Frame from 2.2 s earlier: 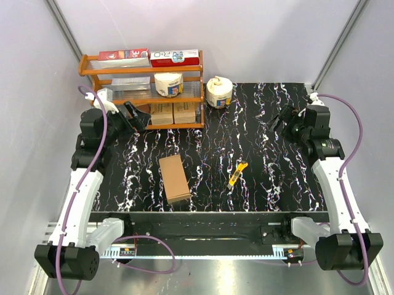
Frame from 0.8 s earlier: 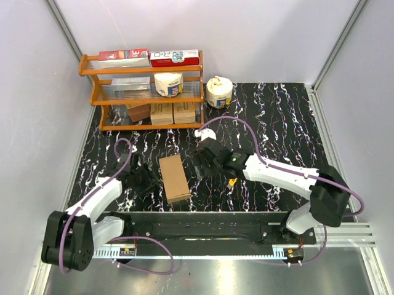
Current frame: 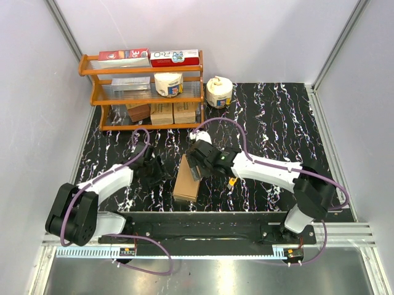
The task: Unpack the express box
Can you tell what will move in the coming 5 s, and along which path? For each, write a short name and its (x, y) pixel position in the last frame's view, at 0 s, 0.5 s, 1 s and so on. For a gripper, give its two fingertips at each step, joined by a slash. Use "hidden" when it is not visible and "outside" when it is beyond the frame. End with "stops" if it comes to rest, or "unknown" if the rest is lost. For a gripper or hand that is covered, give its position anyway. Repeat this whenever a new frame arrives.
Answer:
brown cardboard box: (188, 178) (188, 178) (188, 178) (188, 178) (188, 178) (195, 181) (197, 181) (198, 180) (206, 181) (209, 181) (205, 181)
left gripper: (170, 176)/(160, 185) (161, 174)/(151, 183) (155, 173)/(142, 183) (155, 172)/(143, 182) (153, 171)/(141, 182) (157, 171)/(145, 183) (168, 173)/(155, 184) (179, 174)/(165, 185) (183, 172)/(169, 180) (177, 169)/(164, 178) (172, 169)/(158, 177)
right gripper: (196, 180)/(205, 173) (187, 178)/(200, 172) (173, 172)/(192, 168) (171, 176)/(193, 174) (170, 179)/(193, 177) (181, 182)/(205, 181) (188, 181)/(208, 182) (195, 178)/(210, 182) (209, 178)/(221, 183) (209, 167)/(223, 169) (202, 171)/(218, 171)

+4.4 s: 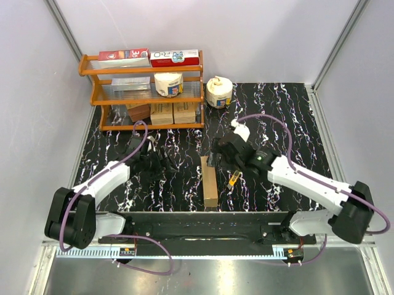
brown cardboard box: (209, 181) (206, 181) (202, 181) (193, 177) (187, 174) stops
yellow utility knife: (237, 175) (237, 175) (237, 175) (237, 175) (237, 175) (237, 175) (237, 175) (237, 175) (235, 174) (227, 164) (219, 153)
left gripper: (178, 169)/(164, 178) (172, 169)/(159, 177) (167, 168)/(153, 177) (164, 168)/(150, 177) (161, 167)/(148, 176) (165, 165)/(152, 172) (176, 160)/(162, 166) (180, 156)/(167, 163) (184, 155)/(171, 161) (200, 154)/(188, 162) (213, 155)/(203, 163)
right gripper: (210, 166)/(223, 168) (203, 171)/(219, 171) (195, 175)/(215, 173) (189, 171)/(207, 171) (183, 170)/(203, 170) (210, 161)/(226, 163) (232, 163)/(249, 169) (233, 164)/(248, 170) (234, 165)/(243, 169) (229, 156)/(234, 159) (222, 145)/(226, 149)

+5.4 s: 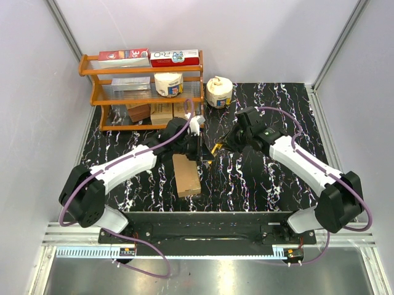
yellow utility knife: (216, 149) (207, 145) (209, 144) (209, 150) (209, 152) (208, 153) (208, 153) (208, 152) (212, 156) (205, 155) (198, 154)
left gripper: (214, 158)/(207, 162) (204, 152)/(200, 155) (207, 153)/(203, 156) (208, 156)/(204, 158) (208, 157)/(204, 159) (206, 157)/(203, 159) (206, 157)/(203, 159) (202, 152)/(197, 155) (181, 160)/(167, 167) (181, 165)/(166, 173) (185, 164)/(171, 173)
right gripper: (219, 143)/(223, 147) (214, 133)/(221, 139) (209, 142)/(212, 145) (209, 143)/(211, 146) (208, 144)/(211, 147) (207, 146)/(210, 149) (208, 145)/(210, 148) (208, 146)/(211, 149) (210, 153)/(214, 157) (204, 152)/(207, 156) (197, 152)/(201, 155)

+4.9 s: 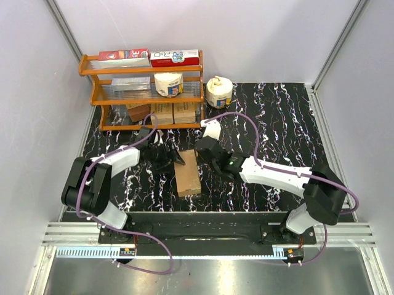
yellow utility knife: (198, 154) hidden hidden hidden hidden hidden (207, 174) (209, 176) (212, 177) hidden (194, 175)
left gripper: (185, 164)/(171, 173) (185, 165)/(171, 173) (184, 165)/(171, 173) (184, 165)/(171, 173) (185, 165)/(172, 173) (185, 165)/(172, 173) (185, 165)/(172, 173) (185, 165)/(172, 173) (184, 165)/(171, 172) (183, 161)/(170, 169) (169, 159)/(156, 168)
right gripper: (198, 152)/(201, 155) (195, 152)/(199, 155) (194, 152)/(198, 155) (195, 155)/(198, 158) (196, 161)/(200, 163) (199, 166)/(203, 168) (206, 171)/(210, 173) (208, 174)/(212, 176) (209, 175)/(213, 177) (203, 174)/(208, 176) (194, 173)/(199, 174)

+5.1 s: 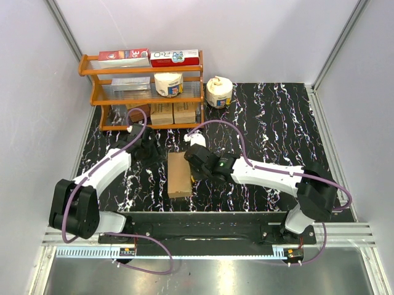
brown cardboard box: (179, 175) (177, 176) (178, 176) (179, 176) (185, 183) (187, 186) (188, 185) (192, 182) (195, 177) (199, 171) (199, 171)
yellow utility knife: (194, 175) hidden hidden (186, 145) (196, 152) (201, 154) (200, 154) (207, 157) (216, 169) (216, 182) (207, 180)
left gripper: (165, 159)/(152, 168) (148, 169)/(135, 175) (153, 183)/(141, 188) (166, 189)/(155, 194) (169, 183)/(157, 188) (169, 186)/(160, 194) (172, 199)/(169, 211) (175, 188)/(172, 201) (175, 170)/(171, 179) (181, 149)/(170, 153) (177, 147)/(163, 153)
right gripper: (192, 173)/(196, 174) (193, 160)/(198, 160) (189, 142)/(194, 142) (183, 145)/(188, 145) (194, 152)/(199, 152) (199, 154)/(204, 154) (198, 153)/(203, 153) (204, 156)/(209, 156) (214, 168)/(218, 168) (213, 180)/(218, 180) (204, 177)/(209, 179)

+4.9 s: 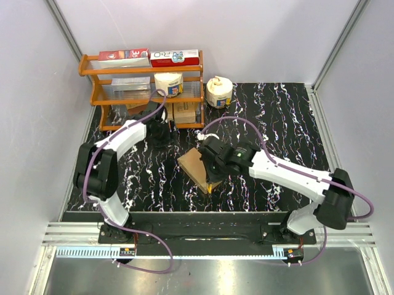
yellow utility knife: (211, 184) (196, 169) (193, 163) (193, 164) (195, 166) (196, 169) (198, 172) (202, 176) hidden hidden hidden
left gripper: (174, 143)/(161, 149) (186, 159)/(171, 166) (187, 160)/(172, 166) (188, 161)/(173, 167) (188, 161)/(173, 167) (188, 161)/(173, 167) (189, 162)/(174, 167) stops
right gripper: (208, 181)/(213, 182) (194, 167)/(198, 169) (191, 162)/(196, 164) (192, 163)/(196, 165) (193, 165)/(198, 167) (194, 167)/(199, 170) (196, 170)/(201, 172) (200, 174)/(204, 176) (201, 178)/(205, 180) (206, 180)/(210, 182) (205, 180)/(209, 183)

